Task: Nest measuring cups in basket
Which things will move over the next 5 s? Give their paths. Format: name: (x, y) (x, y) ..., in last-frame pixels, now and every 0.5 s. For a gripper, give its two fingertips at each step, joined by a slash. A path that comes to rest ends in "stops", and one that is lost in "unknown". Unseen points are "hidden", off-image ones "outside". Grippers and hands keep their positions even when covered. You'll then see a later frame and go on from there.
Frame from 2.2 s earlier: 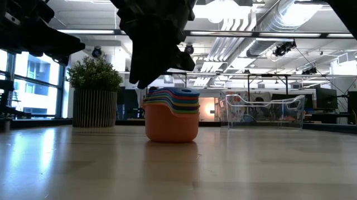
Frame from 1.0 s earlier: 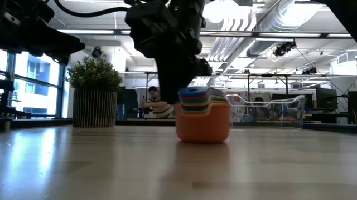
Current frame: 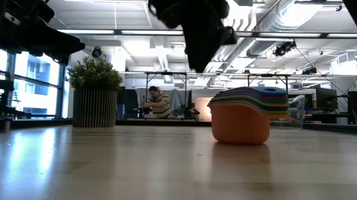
stack of colorful nested measuring cups: (245, 114) (245, 114) (245, 114) (245, 114) (245, 114) (245, 114) (245, 114) (244, 114) (239, 114) (233, 112) (231, 110)
robot's right gripper: (195, 71)/(200, 74) (198, 34)/(206, 38) (232, 17)/(245, 21) (232, 25)/(275, 35) (223, 56)/(282, 64) (223, 81)/(279, 81) (222, 111)/(278, 110) (226, 125)/(279, 122) (234, 126)/(265, 124) (240, 126)/(261, 125) (239, 121)/(261, 120)

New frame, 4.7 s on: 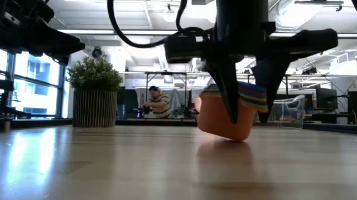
stack of colorful nested measuring cups: (230, 111) (232, 110) (232, 113) (230, 115) (228, 115) (225, 113) (228, 107) (223, 98) (221, 86) (228, 64) (248, 68)
robot's right gripper: (238, 123)/(257, 121) (241, 121)/(260, 120) (226, 121)/(261, 119) (233, 111)/(258, 110) (230, 112)/(250, 111) (228, 109)/(248, 109) (230, 102)/(250, 102) (224, 102)/(243, 102) (224, 83)/(241, 82) (232, 55)/(244, 55) (255, 65)/(264, 65)

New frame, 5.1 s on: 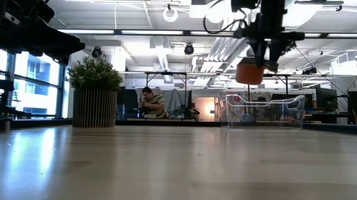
stack of colorful nested measuring cups: (253, 71) (250, 89) (248, 108) (248, 114) (249, 115) stops
robot's right gripper: (259, 68)/(268, 68) (259, 84)/(265, 84) (259, 105)/(263, 104) (259, 109)/(264, 109) (258, 108)/(265, 107) (232, 73)/(241, 77) (211, 24)/(216, 36) (241, 25)/(239, 40) (272, 30)/(264, 44) (280, 50)/(272, 60) (280, 50)/(272, 61)

